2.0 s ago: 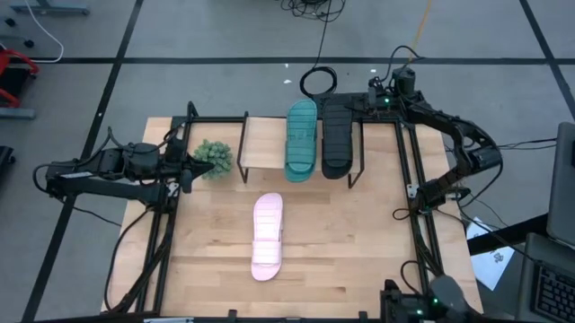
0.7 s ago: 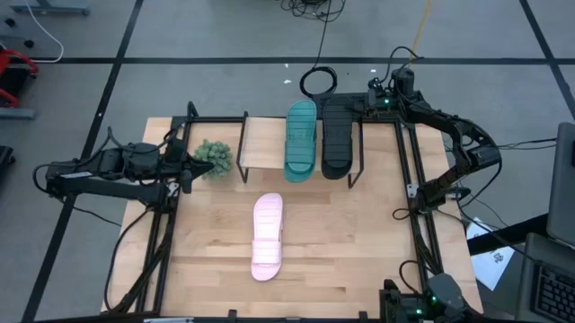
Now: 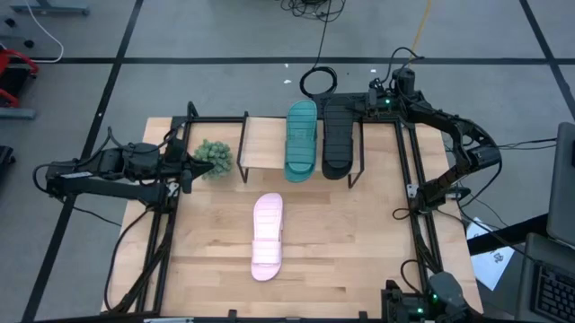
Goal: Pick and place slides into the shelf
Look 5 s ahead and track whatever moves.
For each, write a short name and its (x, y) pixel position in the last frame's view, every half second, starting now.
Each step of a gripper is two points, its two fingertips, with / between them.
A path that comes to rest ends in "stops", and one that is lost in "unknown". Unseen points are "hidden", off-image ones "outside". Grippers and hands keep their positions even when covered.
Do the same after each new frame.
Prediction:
robot's left gripper: (213, 166)/(213, 166) (213, 166)/(213, 166) (213, 166)/(213, 166) (213, 166)/(213, 166) (213, 166)/(213, 167) (213, 166)/(213, 167) (215, 170)/(215, 170) (232, 199)/(233, 199) (245, 224)/(246, 224) (247, 242)/(248, 242) (249, 242)/(249, 242)
robot's right gripper: (345, 105)/(345, 108) (345, 105)/(345, 108) (346, 103)/(346, 106) (351, 99)/(351, 102) (352, 92)/(352, 94) (364, 57)/(362, 57) (363, 100)/(354, 97) (389, 153)/(377, 146) (400, 173)/(387, 166) (407, 183)/(392, 176) (408, 184)/(393, 178)

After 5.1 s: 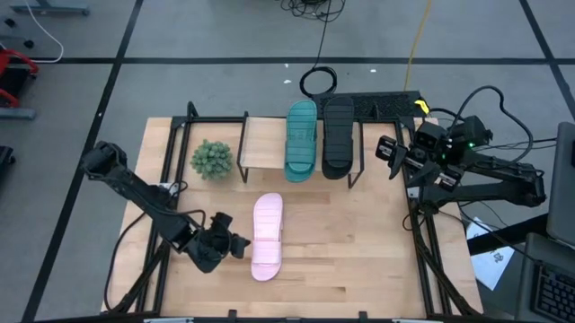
pink slide sandal: (267, 237) (267, 237) (267, 237) (267, 237) (268, 237) (269, 239) (271, 240) (273, 242) (275, 245) stops
robot's left gripper: (249, 240)/(250, 240) (245, 226)/(252, 227) (244, 223)/(255, 223) (248, 216)/(255, 215) (252, 207)/(259, 206) (253, 205)/(261, 204) (268, 208)/(275, 206) (268, 212)/(274, 211) (272, 215)/(273, 215) (270, 220)/(270, 220) (262, 217)/(262, 217)

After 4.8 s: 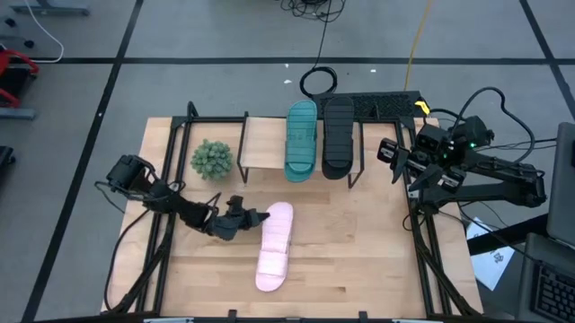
pink slide sandal: (274, 247) (274, 248) (273, 250) (273, 250) (273, 250) (275, 250) (277, 252) (278, 254) (278, 254) (274, 246) (266, 230)
robot's left gripper: (266, 217)/(266, 217) (260, 219)/(261, 219) (259, 220)/(264, 219) (257, 215)/(264, 213) (262, 213)/(268, 212) (265, 218)/(272, 217) (271, 222)/(275, 221) (273, 221)/(274, 221) (277, 221)/(277, 221) (273, 213)/(273, 213) (262, 198)/(262, 198)

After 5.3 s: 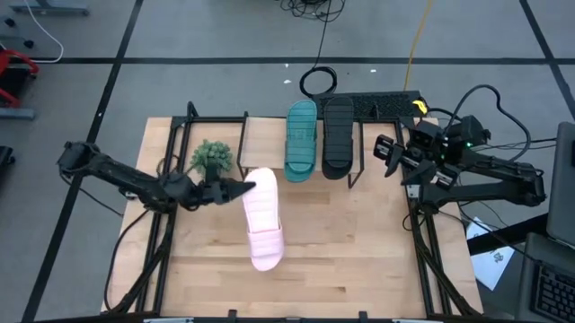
pink slide sandal: (262, 220) (254, 185) (258, 154) (263, 142) (263, 138) stops
robot's left gripper: (256, 183)/(256, 183) (242, 139)/(242, 139) (254, 118)/(254, 118) (260, 98)/(260, 97) (261, 94)/(261, 94) (263, 95)/(263, 95) (262, 95)/(262, 94) (259, 94)/(259, 94) (263, 97)/(263, 97) stops
robot's right gripper: (403, 182)/(389, 175) (393, 177)/(380, 171) (392, 175)/(379, 168) (392, 176)/(379, 168) (382, 173)/(370, 165) (383, 173)/(371, 165) (410, 163)/(396, 156) (411, 147)/(398, 140) (410, 141)/(397, 134) stops

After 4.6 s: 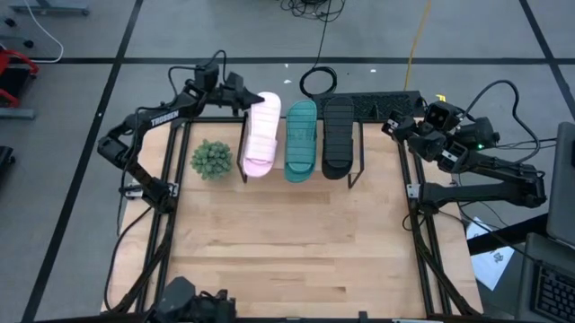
robot's left gripper: (263, 101)/(263, 100) (263, 101)/(263, 101) (262, 105)/(262, 104) (262, 106)/(262, 106) (264, 108)/(264, 107) (259, 104)/(259, 103) (261, 109)/(262, 106) (259, 108)/(261, 103) (246, 97)/(248, 91) (227, 76)/(225, 72) (193, 106)/(185, 111)
robot's right gripper: (409, 138)/(396, 131) (409, 138)/(396, 131) (404, 136)/(391, 129) (403, 136)/(391, 129) (404, 133)/(392, 126) (402, 133)/(389, 126) (402, 131)/(390, 124) (402, 131)/(390, 124) (402, 131)/(390, 124) (399, 127)/(387, 120) (410, 156)/(399, 149)

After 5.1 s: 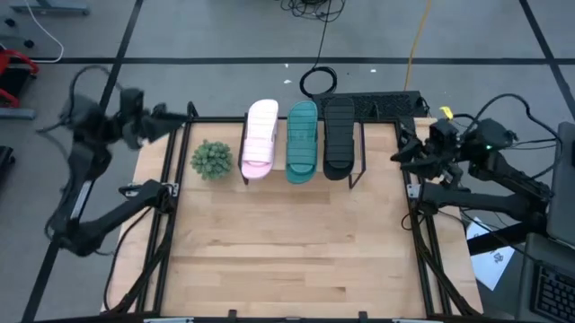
robot's left gripper: (187, 118)/(181, 123) (168, 152)/(168, 157) (180, 159)/(181, 164) (184, 156)/(185, 163) (177, 170)/(178, 180) (188, 179)/(184, 190) (212, 183)/(204, 192) (223, 187)/(218, 197) (225, 184)/(222, 195) stops
robot's right gripper: (402, 164)/(393, 157) (384, 177)/(378, 169) (398, 181)/(392, 172) (383, 189)/(377, 179) (390, 197)/(383, 187) (389, 195)/(382, 185) (382, 188)/(375, 178) (367, 194)/(362, 184) (389, 214)/(381, 206) (378, 210)/(370, 202) (379, 210)/(370, 203)

